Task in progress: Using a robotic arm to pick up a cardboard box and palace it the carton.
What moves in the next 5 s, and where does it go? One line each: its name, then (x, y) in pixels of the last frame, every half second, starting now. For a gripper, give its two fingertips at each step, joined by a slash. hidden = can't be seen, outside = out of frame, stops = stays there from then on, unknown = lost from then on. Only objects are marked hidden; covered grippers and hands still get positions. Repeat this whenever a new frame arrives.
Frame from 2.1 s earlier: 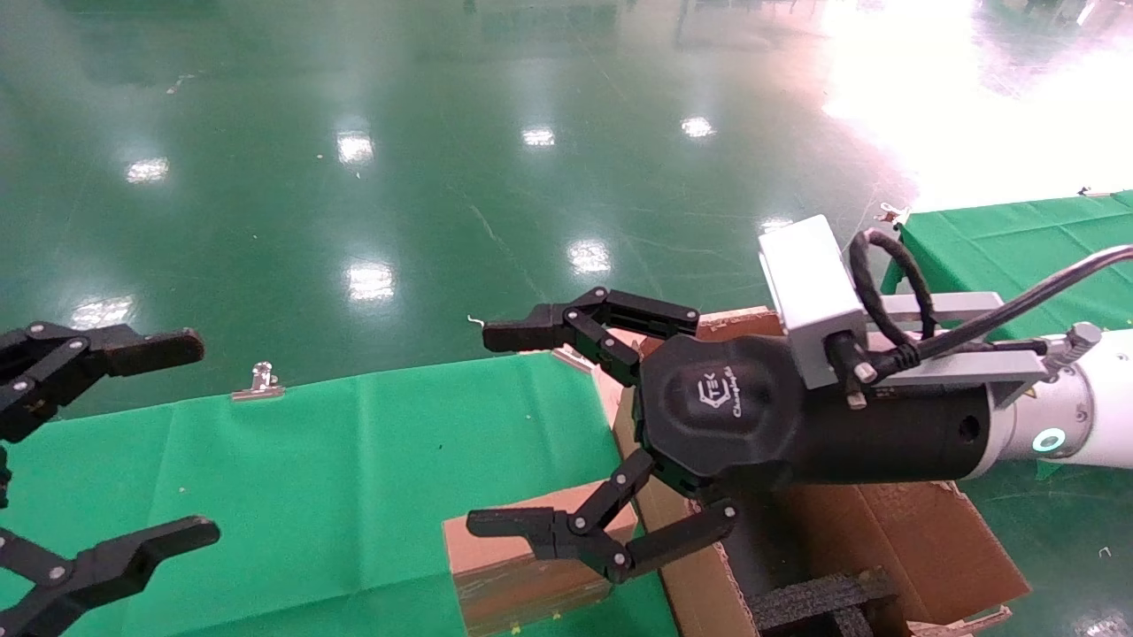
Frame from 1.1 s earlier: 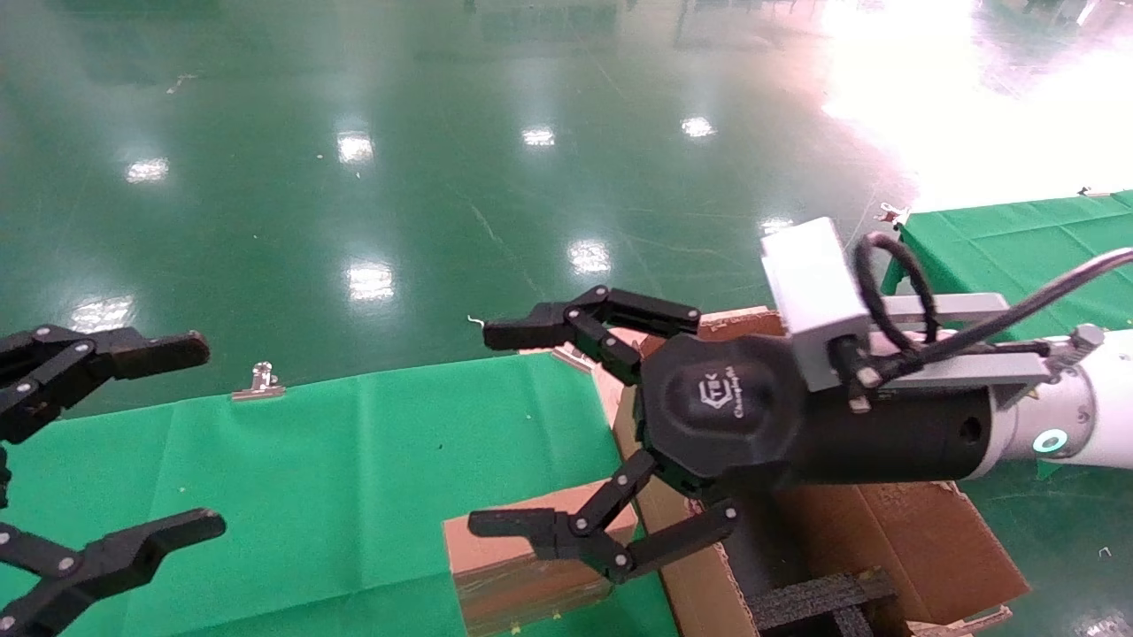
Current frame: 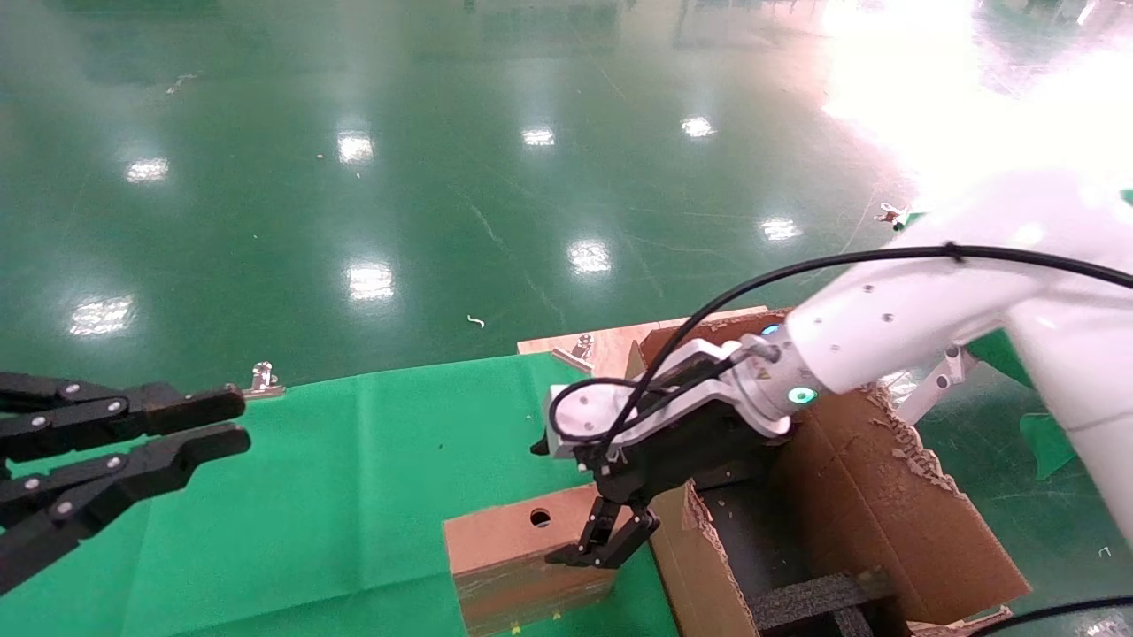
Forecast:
small brown cardboard box: (538, 557) (538, 557) (538, 557) (537, 552) (529, 503) (540, 397) (595, 288) (816, 338) (844, 387) (848, 388) (875, 407)
robot's left gripper: (111, 465)/(106, 425) (111, 449)/(110, 439) (111, 458)/(108, 430) (103, 494)/(93, 403) (79, 535)/(67, 381) (69, 549)/(57, 375) stops
robot's right gripper: (553, 553)/(538, 467) (582, 552)/(556, 475) (584, 551)/(558, 479) (577, 544)/(557, 489) (560, 505)/(552, 478) (546, 355)/(541, 329) (656, 284)/(652, 259) (836, 330)/(837, 306) (885, 378)/(886, 354) (888, 382)/(893, 361) (896, 400)/(911, 389)

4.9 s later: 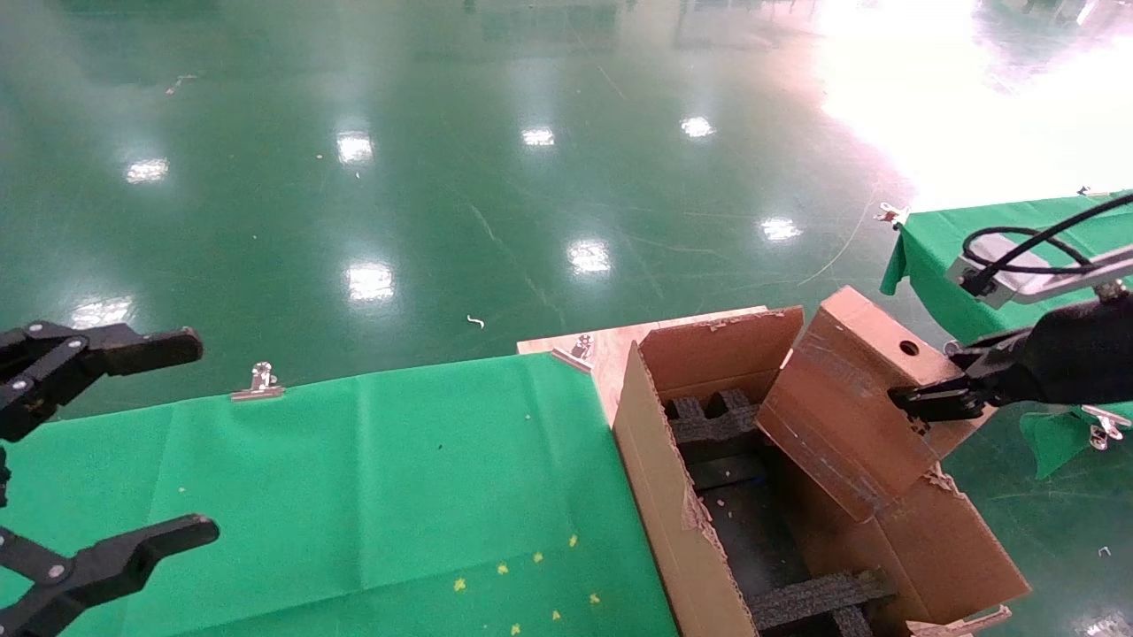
small brown cardboard box: (875, 402) (876, 426) (878, 437) (879, 448) (876, 459) (859, 474) (848, 487) (843, 499) (838, 504) (822, 507) (802, 511)
robot's right gripper: (897, 394)/(911, 381) (893, 416)/(910, 408) (902, 421)/(920, 414) (906, 433)/(926, 428) (892, 449)/(911, 444) (871, 471)/(889, 467) (859, 492)/(875, 487) (852, 506)/(867, 502) (845, 513)/(860, 509) (842, 508)/(867, 501) (815, 441)/(862, 429)

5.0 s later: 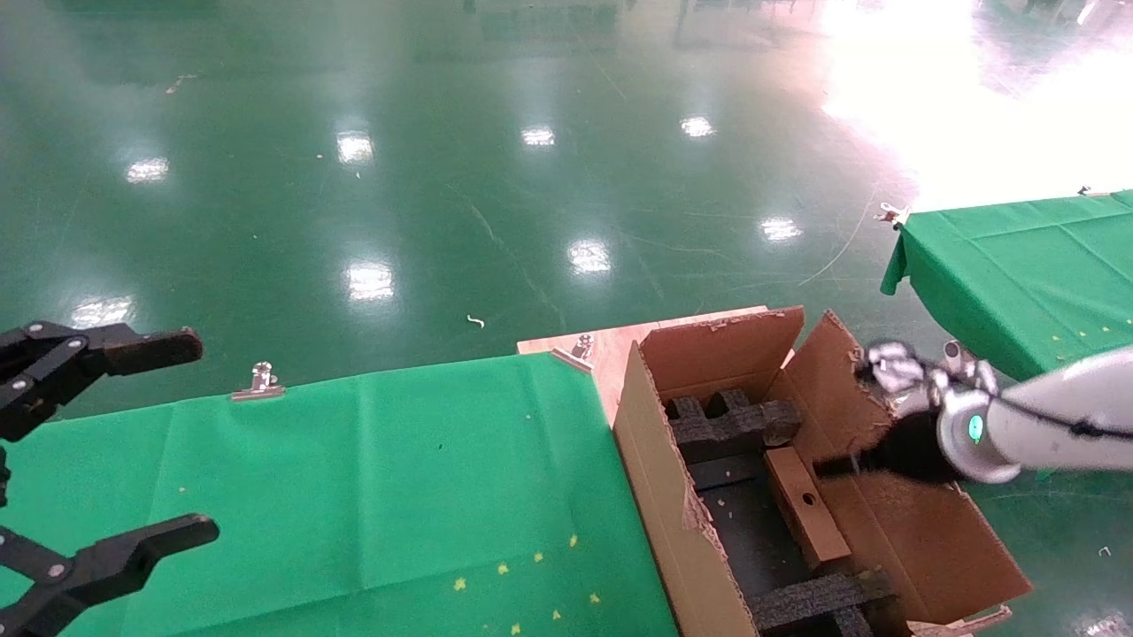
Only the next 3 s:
robot's right gripper: (815, 441)/(862, 429) (702, 312)/(759, 297) (641, 290)/(699, 276) (590, 337)/(641, 307) (527, 399)/(567, 343) (483, 456)/(508, 364) (471, 502)/(480, 366)

